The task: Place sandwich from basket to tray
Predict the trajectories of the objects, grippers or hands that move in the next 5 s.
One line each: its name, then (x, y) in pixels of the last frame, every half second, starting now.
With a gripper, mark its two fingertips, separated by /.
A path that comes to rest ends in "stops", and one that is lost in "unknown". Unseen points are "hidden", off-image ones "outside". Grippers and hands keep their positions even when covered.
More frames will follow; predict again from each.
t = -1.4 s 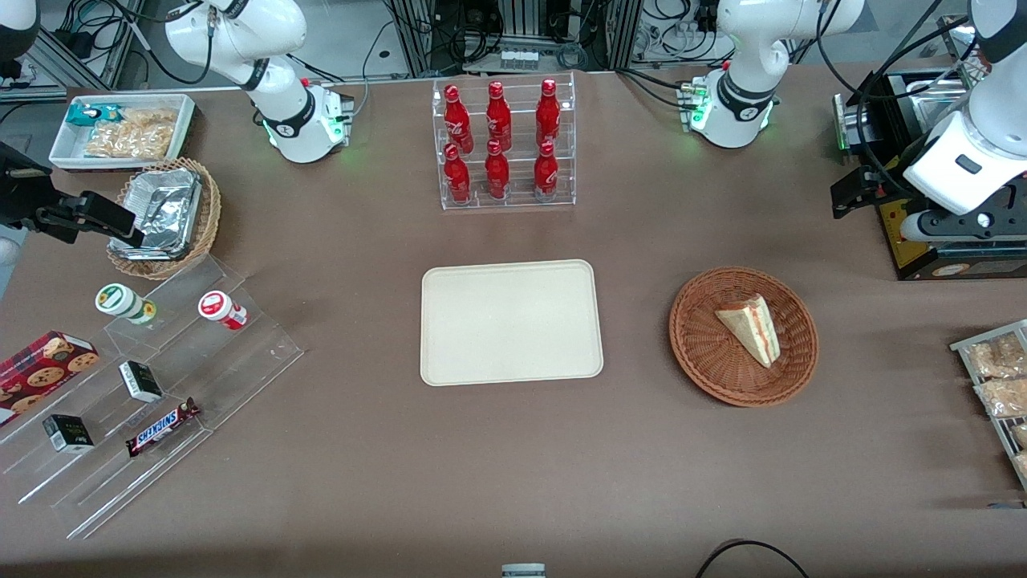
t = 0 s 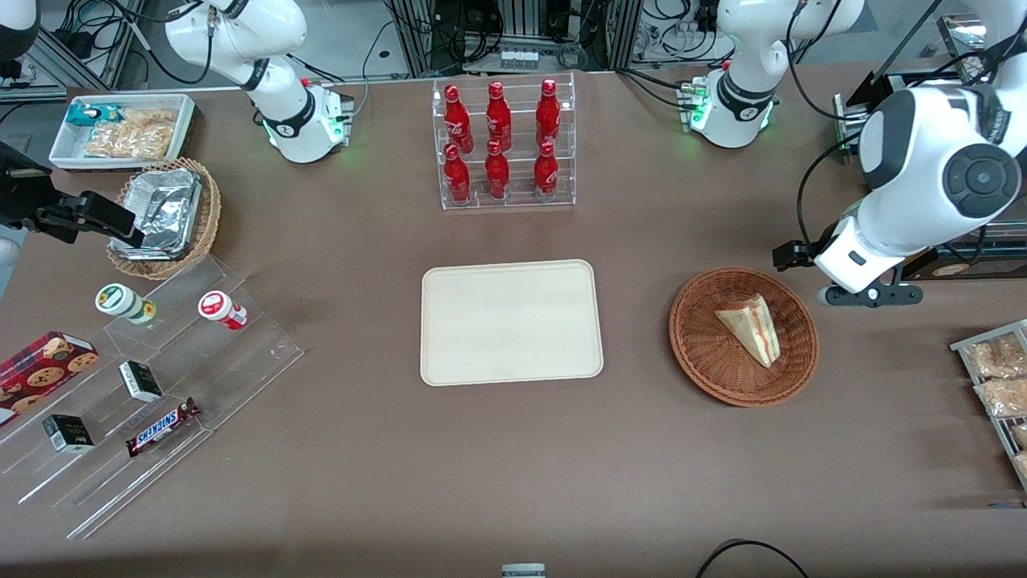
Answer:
triangular sandwich: (751, 328) (751, 328) (751, 328) (751, 328) (751, 328) (751, 328) (755, 330) (733, 319) (661, 315) (592, 316) (538, 316)
gripper: (781, 266)/(835, 265) (766, 287)/(815, 279) (755, 309)/(795, 291) (747, 323)/(777, 294) (742, 324)/(768, 292) (741, 324)/(761, 300) (750, 320)/(756, 313) (735, 304)/(740, 300) (655, 289)/(661, 286) (583, 292)/(588, 290) (531, 294)/(537, 292)

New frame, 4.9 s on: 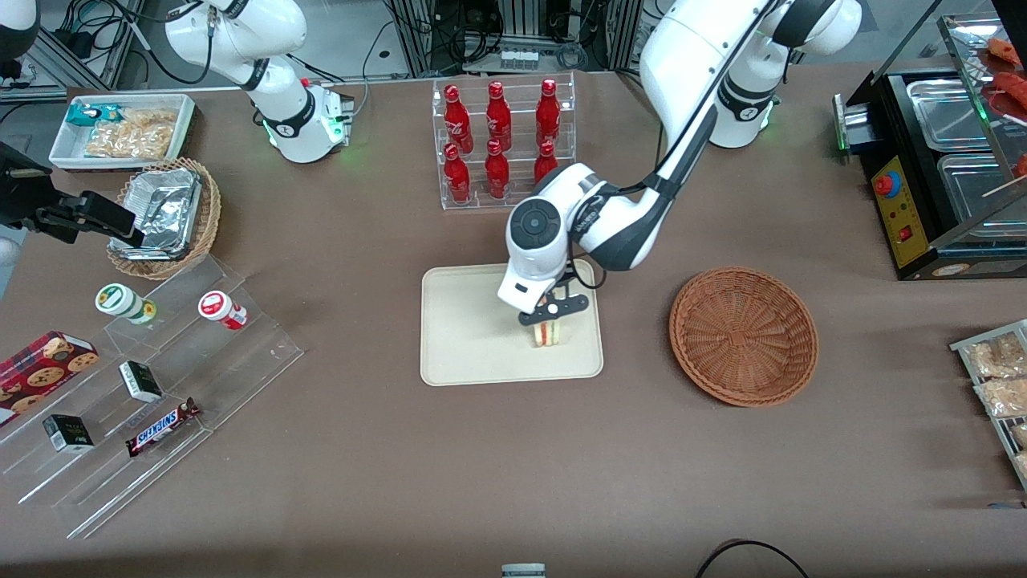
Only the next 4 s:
triangular sandwich: (544, 316) (522, 316) (515, 318) stops
gripper: (542, 293)/(548, 291) (517, 294)/(523, 292) (511, 297)/(518, 295) (491, 301)/(525, 291) (530, 292)/(576, 279) (601, 307)/(649, 289) (672, 310)/(723, 293) (747, 267)/(804, 258) (811, 222)/(873, 222)

